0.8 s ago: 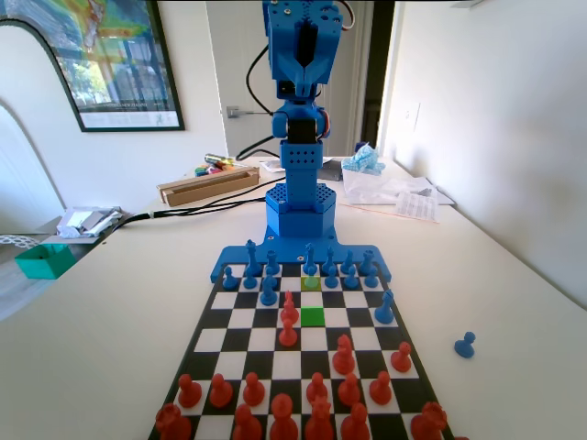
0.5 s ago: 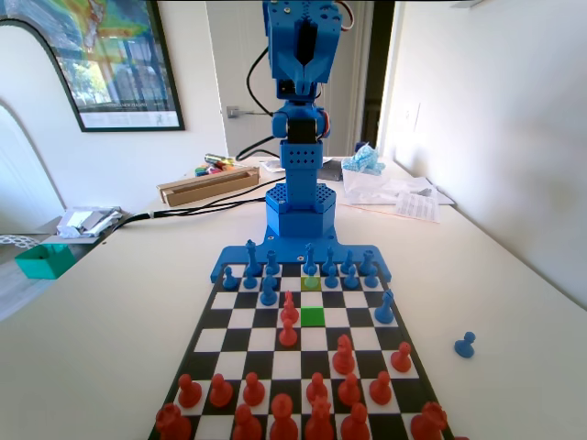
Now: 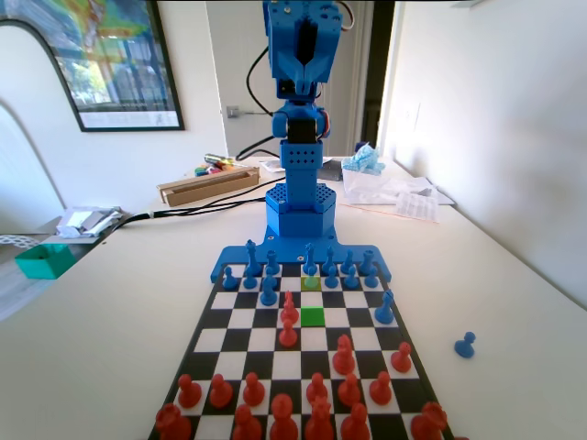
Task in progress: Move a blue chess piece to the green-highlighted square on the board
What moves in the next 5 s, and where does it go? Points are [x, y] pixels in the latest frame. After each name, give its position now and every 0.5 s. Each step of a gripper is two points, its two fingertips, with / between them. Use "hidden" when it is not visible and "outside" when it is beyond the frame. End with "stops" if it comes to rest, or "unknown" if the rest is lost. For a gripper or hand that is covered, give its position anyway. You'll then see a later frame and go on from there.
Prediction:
gripper: [295, 119]/[295, 119] [299, 120]/[299, 120] [315, 124]/[315, 124] [292, 166]/[292, 166] [296, 217]/[303, 212] [288, 255]/[297, 249] [299, 275]/[307, 269] [303, 285]/[311, 278] [307, 292]/[314, 285] stops

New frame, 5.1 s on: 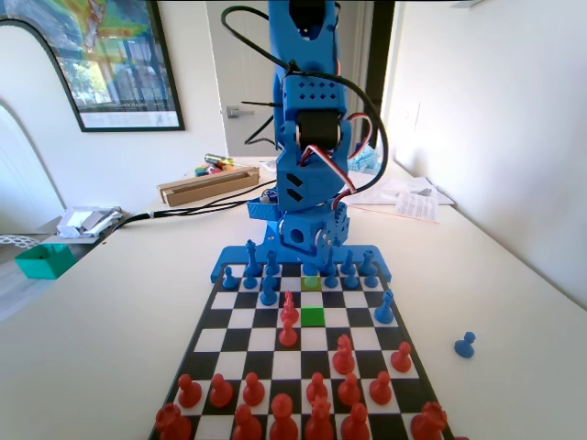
blue pawn: [311, 278] [309, 276] [313, 281] [316, 296] [314, 305] [313, 310] stops
gripper: [310, 293]/[312, 291] [305, 292]/[306, 291] [305, 296]/[306, 295] [310, 315]/[312, 314] [309, 327]/[311, 326] [308, 328]/[312, 327] [308, 329]/[328, 324] [324, 263]/[348, 260] [301, 110]/[324, 110] [290, 115]/[290, 115] [293, 111]/[293, 111]

